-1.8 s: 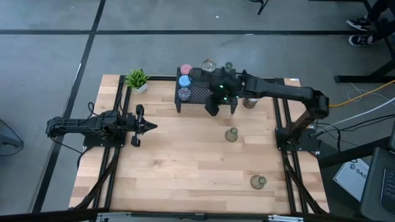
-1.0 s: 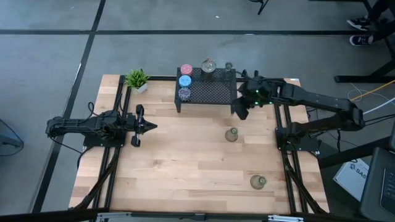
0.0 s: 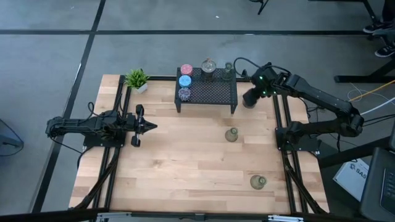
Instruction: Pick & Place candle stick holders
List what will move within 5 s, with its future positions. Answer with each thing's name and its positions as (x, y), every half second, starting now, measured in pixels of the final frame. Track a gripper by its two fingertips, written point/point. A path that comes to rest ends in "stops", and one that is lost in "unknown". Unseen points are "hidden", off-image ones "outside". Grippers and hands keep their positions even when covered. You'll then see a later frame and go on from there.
robot's right gripper: (248, 93)/(252, 91) (254, 101)/(260, 93) (256, 104)/(263, 92) (255, 106)/(262, 92) (257, 105)/(263, 91) (256, 102)/(265, 90) (255, 99)/(264, 87) (251, 92)/(264, 83) (248, 91)/(262, 85) (248, 91)/(263, 87) (246, 93)/(260, 89)

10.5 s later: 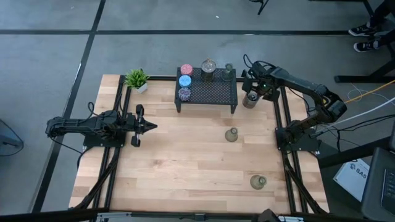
glass jar candle with lid: (251, 99) (248, 97) (246, 97) (247, 97) (250, 99) (250, 99) (251, 101) (254, 97) (254, 93) (244, 89) (229, 90)
robot's right gripper: (249, 93)/(263, 98) (244, 91)/(258, 97) (243, 88)/(255, 95) (242, 90)/(255, 96) (245, 94)/(258, 98) (245, 94)/(258, 98) (246, 96)/(259, 100) (251, 93)/(264, 96) (249, 89)/(263, 90) (240, 86)/(253, 83) (225, 89)/(238, 84)

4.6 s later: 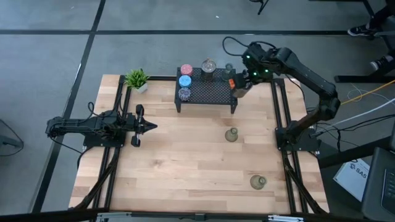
glass jar candle with lid: (241, 89) (226, 91) (225, 91) (224, 91) (224, 91) (224, 91) (223, 91) (223, 90) (218, 88) (215, 87) (212, 86)
robot's right gripper: (237, 86)/(250, 83) (223, 90)/(235, 85) (220, 89)/(232, 83) (219, 89)/(232, 83) (219, 84)/(231, 78) (232, 87)/(242, 81) (235, 87)/(239, 84) (240, 94)/(240, 94) (229, 92)/(229, 92) (226, 90)/(226, 90) (221, 86)/(221, 86)

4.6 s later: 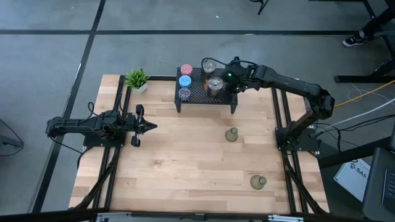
robot's right gripper: (227, 89)/(227, 89) (219, 86)/(219, 86) (221, 88)/(221, 88) (225, 96)/(225, 96) (222, 112)/(222, 112) (228, 122)/(228, 121) (230, 132)/(232, 124) (233, 136)/(236, 124) (232, 137)/(234, 125) stops

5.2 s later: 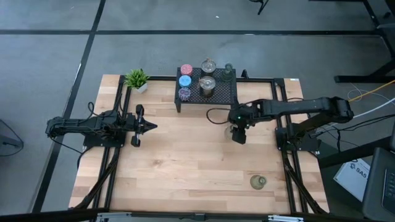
green glass candlestick holder: (231, 131) (231, 115) (228, 93) (228, 83) stops
robot's right gripper: (231, 131)/(233, 125) (232, 114)/(234, 107) (231, 95)/(235, 89) (226, 87)/(231, 82) (226, 81)/(231, 77) (226, 78)/(231, 74) (225, 79)/(232, 74) (226, 79)/(235, 72) (232, 100)/(236, 89) (248, 128)/(248, 116) (258, 156)/(255, 142)

